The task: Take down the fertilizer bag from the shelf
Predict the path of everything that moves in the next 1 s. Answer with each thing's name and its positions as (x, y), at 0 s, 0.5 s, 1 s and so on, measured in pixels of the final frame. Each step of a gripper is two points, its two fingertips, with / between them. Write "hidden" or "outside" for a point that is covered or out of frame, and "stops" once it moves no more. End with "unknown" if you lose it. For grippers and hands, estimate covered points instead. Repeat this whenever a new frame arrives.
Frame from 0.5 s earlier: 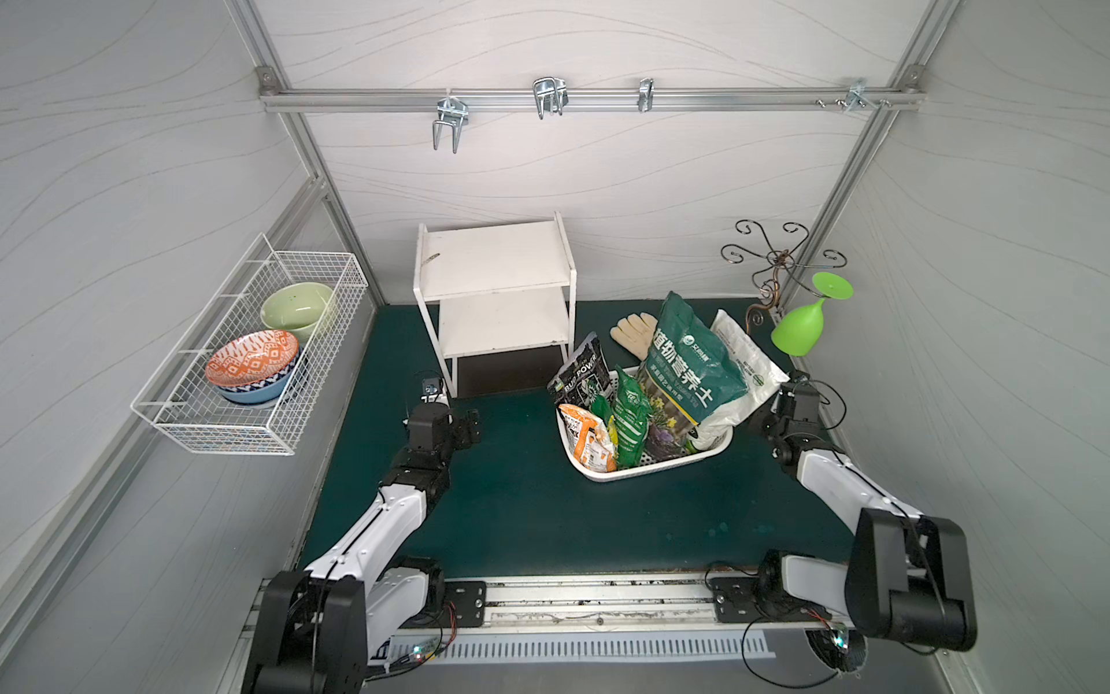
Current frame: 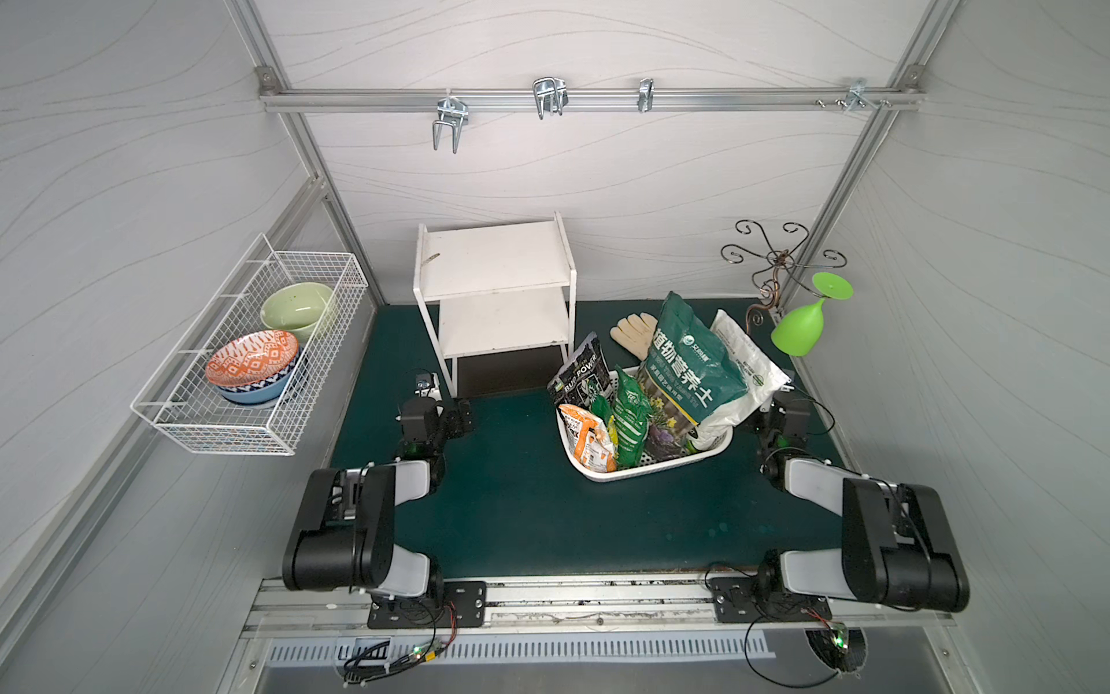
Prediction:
robot's right gripper: (740, 395)/(776, 402) (719, 384)/(760, 385) (714, 378)/(754, 379)

